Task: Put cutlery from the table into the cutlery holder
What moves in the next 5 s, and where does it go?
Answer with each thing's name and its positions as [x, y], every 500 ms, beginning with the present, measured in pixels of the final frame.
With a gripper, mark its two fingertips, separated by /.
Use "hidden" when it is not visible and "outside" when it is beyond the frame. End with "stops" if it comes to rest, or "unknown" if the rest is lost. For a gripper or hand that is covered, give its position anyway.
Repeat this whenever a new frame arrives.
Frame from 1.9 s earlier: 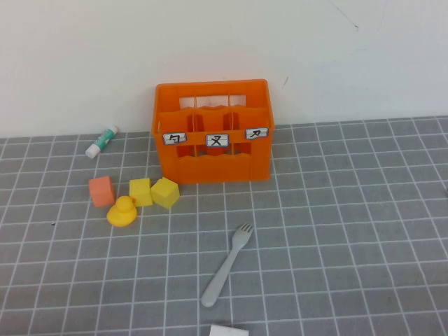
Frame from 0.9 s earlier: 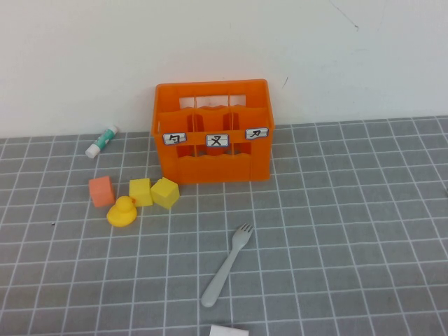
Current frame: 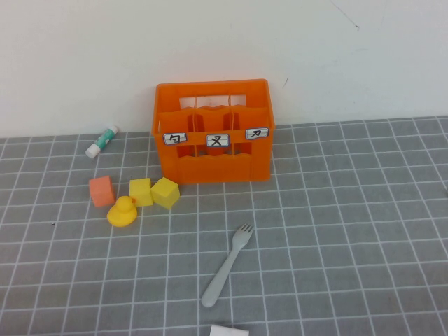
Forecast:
grey plastic fork: [227, 265] [227, 265] [227, 265] [227, 265] [227, 265] [227, 265] [227, 265] hidden [231, 271] [234, 278] [234, 281]
robot's right gripper: outside outside outside [329, 260]/[329, 260] [249, 267]/[239, 246] [229, 280]/[214, 259] [233, 293]/[217, 275] [229, 287]/[211, 270] [226, 288]/[217, 281] [214, 285]/[213, 280] [238, 287]/[234, 279]

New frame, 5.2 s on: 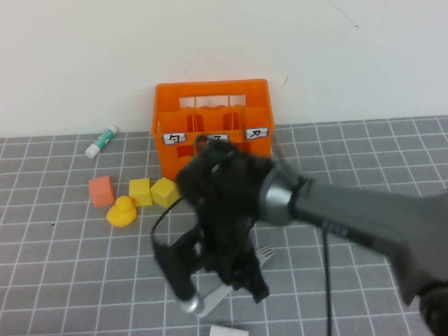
grey plastic fork: [234, 281] [234, 281] [234, 281] [234, 281] [233, 281] [233, 271] [232, 257] [207, 163] [208, 100] [205, 88] [200, 90]
robot's right gripper: [239, 286]/[234, 279] [224, 296]/[223, 295] [217, 286]/[216, 285] [214, 293]/[210, 288] [223, 314]/[206, 292] [225, 315]/[217, 303] [209, 266]/[210, 253] [188, 157]/[193, 143] [195, 67]/[203, 52] [190, 77]/[196, 63] [181, 80]/[188, 66]

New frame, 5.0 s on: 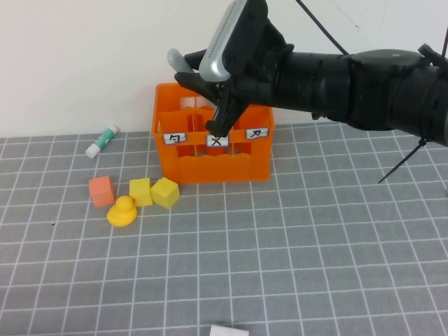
grey plastic fork: [200, 90] [227, 111] [217, 69] [212, 53] [212, 76] [213, 104] [216, 140] stops
robot's right gripper: [181, 80]/[188, 66] [207, 92]/[215, 82] [219, 29]/[232, 25] [210, 36]/[222, 32] [208, 55]/[219, 51] [200, 64]/[214, 58] [239, 18]/[248, 13] [364, 6]/[364, 6] outside outside outside

